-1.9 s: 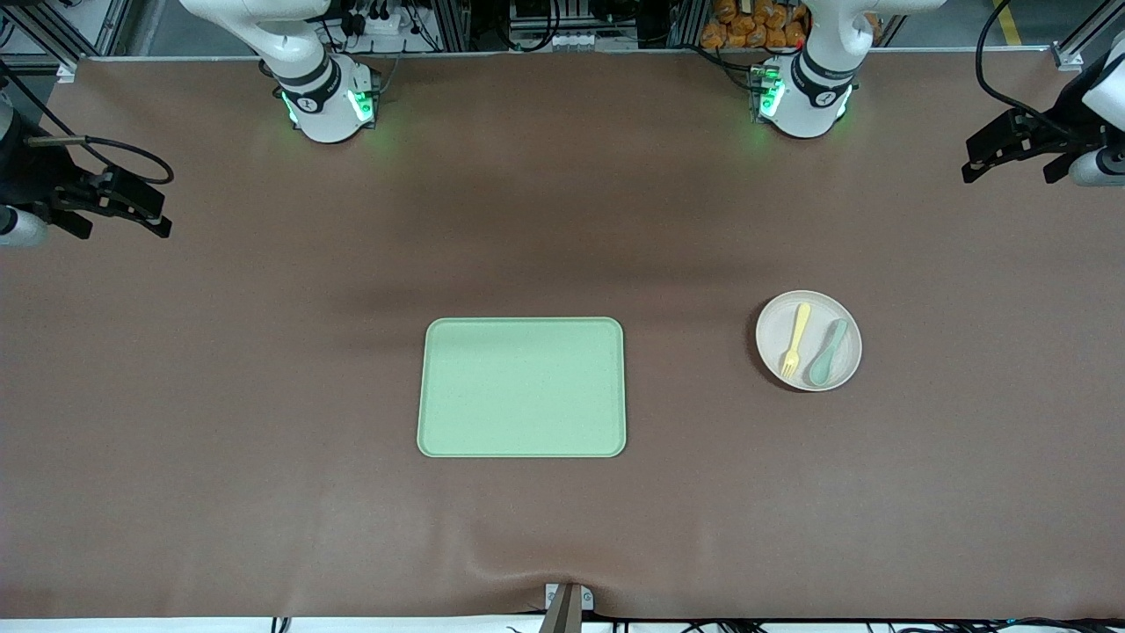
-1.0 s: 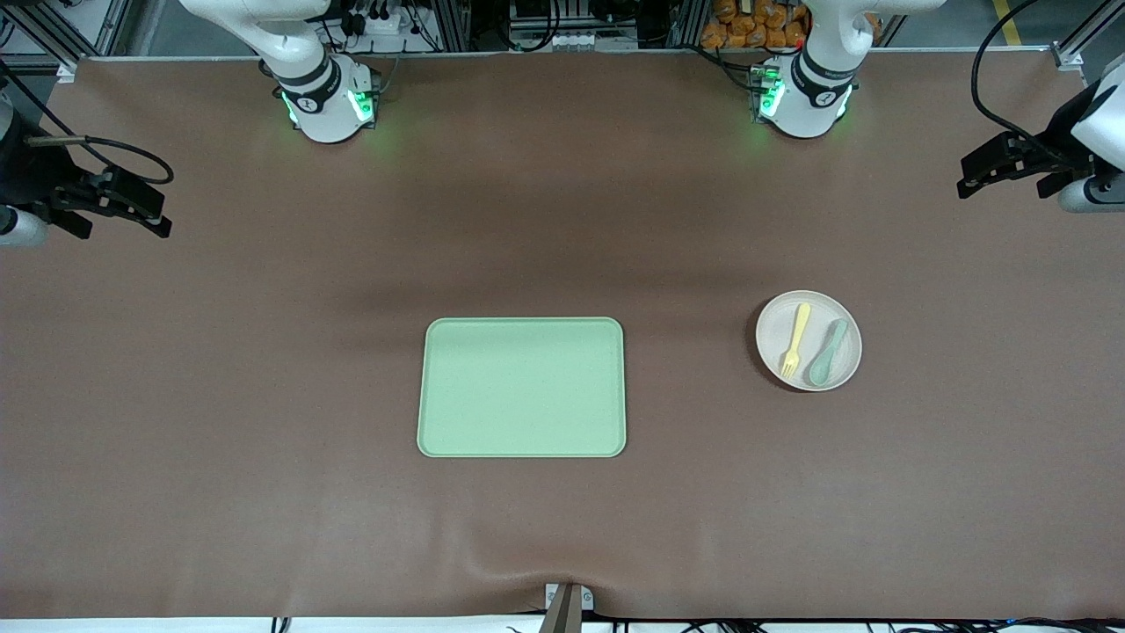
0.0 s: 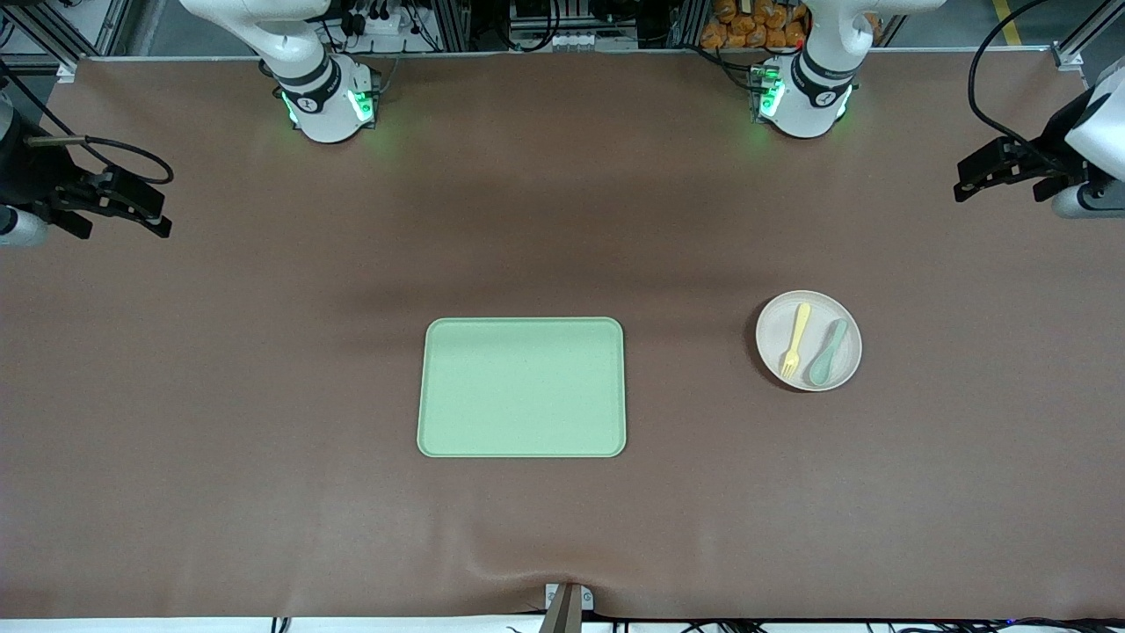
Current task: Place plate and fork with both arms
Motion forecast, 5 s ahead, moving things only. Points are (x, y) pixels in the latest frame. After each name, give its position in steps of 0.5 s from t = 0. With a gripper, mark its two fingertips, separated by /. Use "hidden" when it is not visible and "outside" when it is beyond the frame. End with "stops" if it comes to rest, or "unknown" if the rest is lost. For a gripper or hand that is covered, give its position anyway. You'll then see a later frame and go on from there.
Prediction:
yellow fork: (796, 339) (796, 339) (796, 339) (796, 339) (796, 339) (796, 339) (796, 339) (796, 339) (796, 339) (795, 345) (789, 368)
robot's left gripper: (959, 196)/(1032, 195) (938, 256)/(1005, 254) (912, 307)/(971, 303) (889, 333)/(944, 330) (878, 347)/(931, 344) (869, 351)/(919, 347) (848, 361)/(896, 359) (843, 358)/(890, 357) (836, 358)/(872, 356) (841, 358)/(859, 357) (844, 359)/(848, 359)

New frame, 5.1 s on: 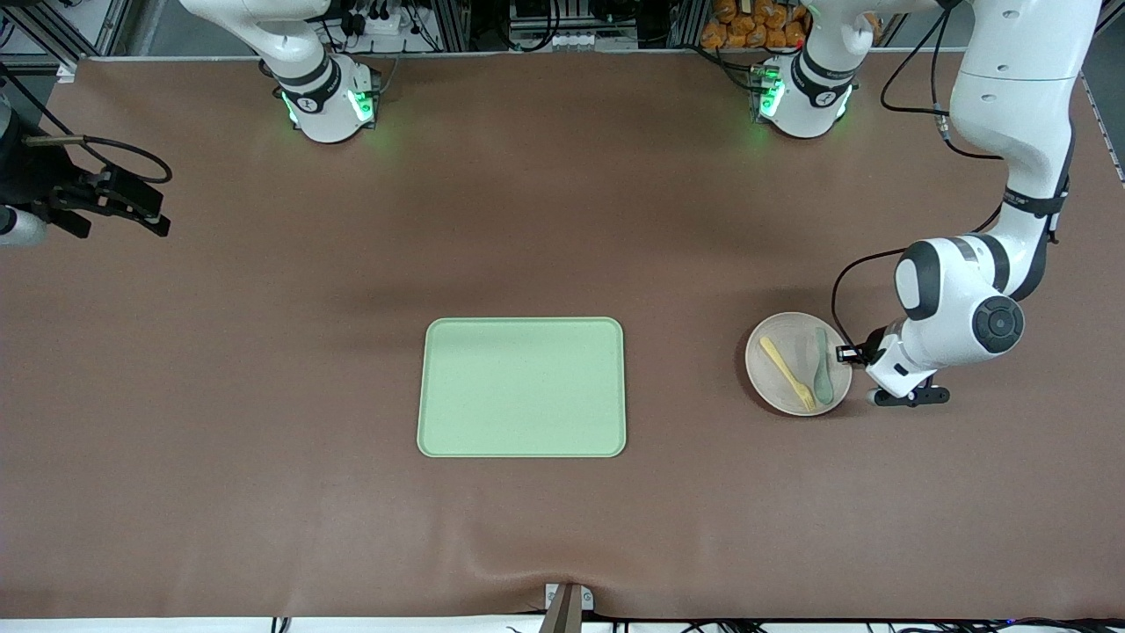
round beige plate: (798, 364) (770, 366) (743, 368) (707, 369) (651, 369) (602, 369) (560, 370) (538, 374) (547, 380) (554, 385) (556, 386)
yellow fork: (787, 373) (760, 375) (733, 377) (698, 378) (641, 377) (594, 378) (553, 379) (531, 382) (541, 389) (549, 394) (550, 395)
pale green spoon: (823, 368) (796, 371) (768, 374) (733, 377) (676, 380) (629, 379) (585, 375) (563, 375) (573, 381) (580, 385) (581, 386)
robot's left gripper: (844, 359)/(848, 359) (840, 362)/(843, 361) (817, 370)/(819, 370) (755, 371)/(757, 372) (709, 379)/(712, 380) (655, 374)/(657, 375) (607, 366)/(610, 367) (587, 366)/(589, 365) (596, 371)/(599, 371) (603, 375)/(605, 375) (599, 381)/(619, 379)

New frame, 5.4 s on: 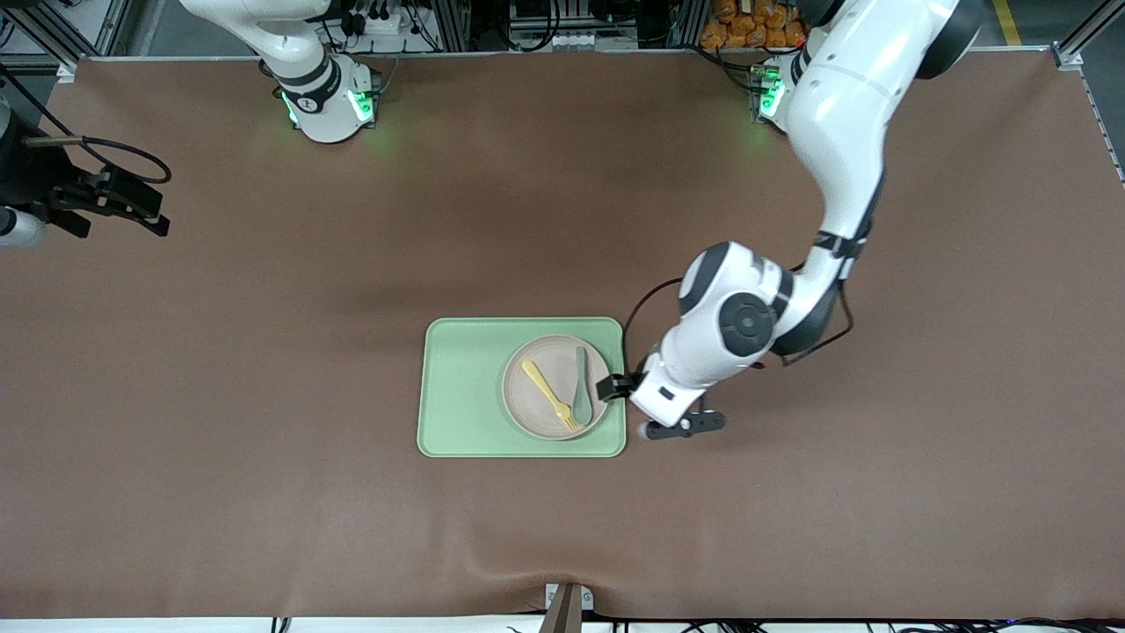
robot's left gripper: (606, 396)/(651, 389) (716, 373)/(772, 360) (803, 338)/(865, 326) (848, 319)/(913, 307) (864, 310)/(931, 303) (867, 308)/(934, 302) (868, 306)/(935, 300) (880, 302)/(948, 296) (921, 288)/(993, 286) (934, 269)/(1006, 266) (942, 254)/(1019, 259)
robot's right gripper: (91, 231)/(164, 229) (114, 235)/(187, 231) (206, 274)/(273, 263) (318, 331)/(382, 323) (402, 384)/(459, 381) (474, 400)/(524, 396) (502, 399)/(550, 388) (514, 401)/(556, 383) (513, 405)/(552, 383) (515, 402)/(550, 383) (519, 398)/(549, 382)

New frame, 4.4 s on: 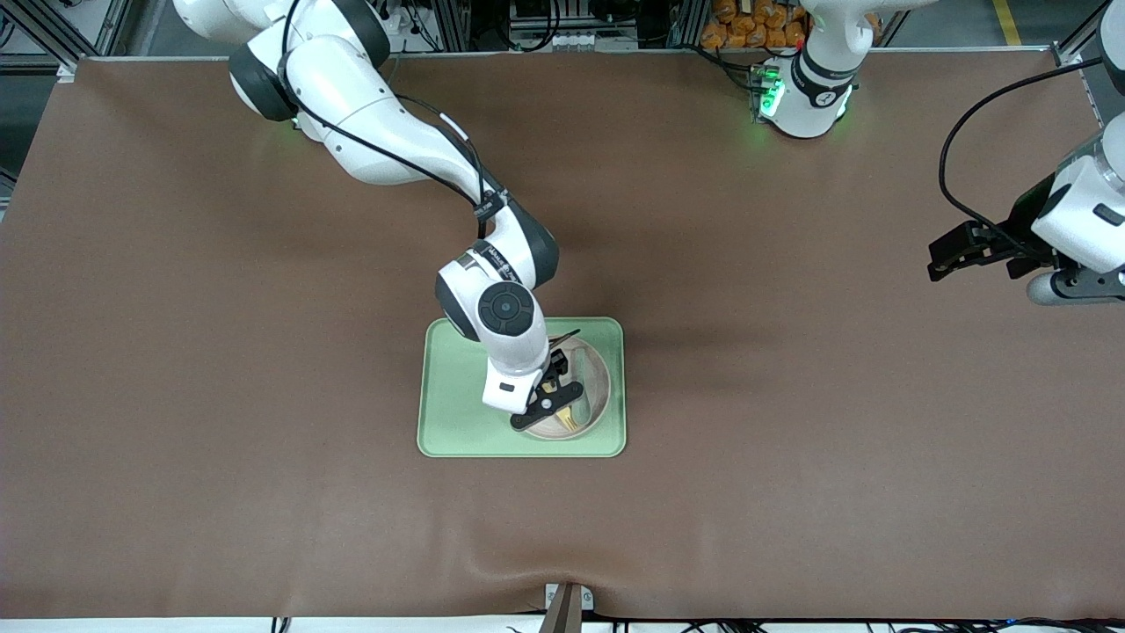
yellow fork: (550, 396) (550, 396) (550, 396) (550, 396) (550, 396) (551, 393) (515, 399) (474, 398) (459, 392) stops
robot's left gripper: (934, 275)/(1007, 272) (938, 255)/(1014, 259) (947, 250)/(1024, 255) (960, 226)/(1036, 229) (965, 203)/(1041, 204) (967, 207)/(1040, 201) (962, 212)/(1034, 207) stops
robot's right gripper: (514, 403)/(549, 384) (519, 399)/(550, 382) (523, 397)/(549, 382) (530, 393)/(553, 381) (540, 389)/(548, 385) (543, 386)/(551, 382) (512, 395)/(521, 392) (461, 402)/(470, 400) (453, 377)/(462, 378) stops

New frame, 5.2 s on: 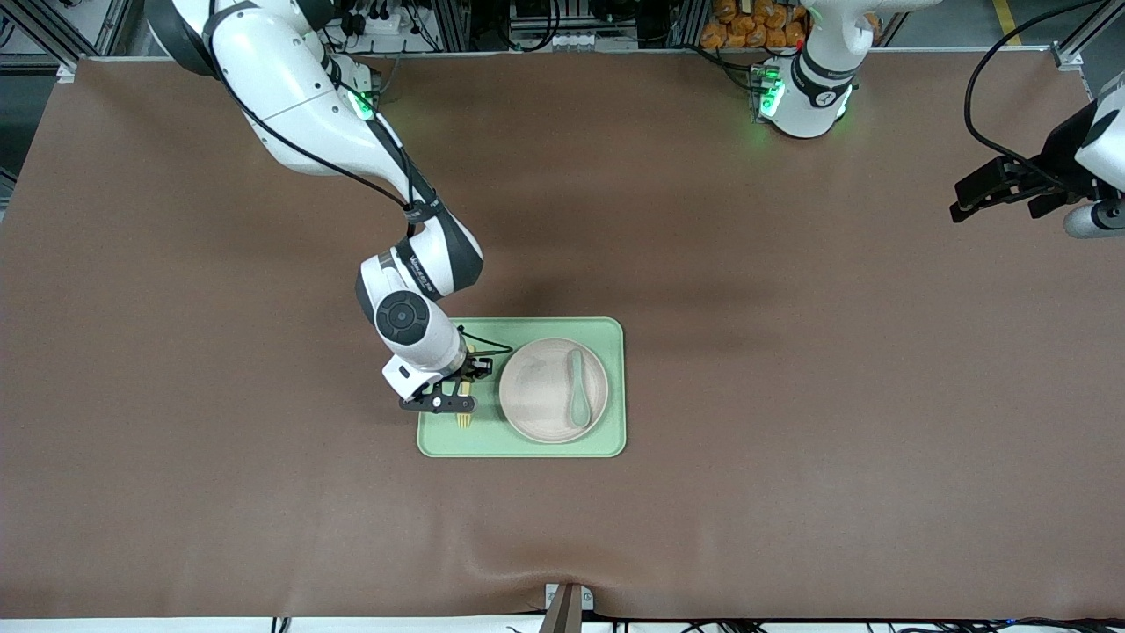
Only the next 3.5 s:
robot's right gripper: (460, 377)/(470, 377) (440, 376)/(482, 377) (374, 379)/(425, 387) (282, 375)/(337, 382) (228, 358)/(284, 365) (154, 281)/(219, 287) (127, 219)/(196, 223) (106, 229)/(177, 234)

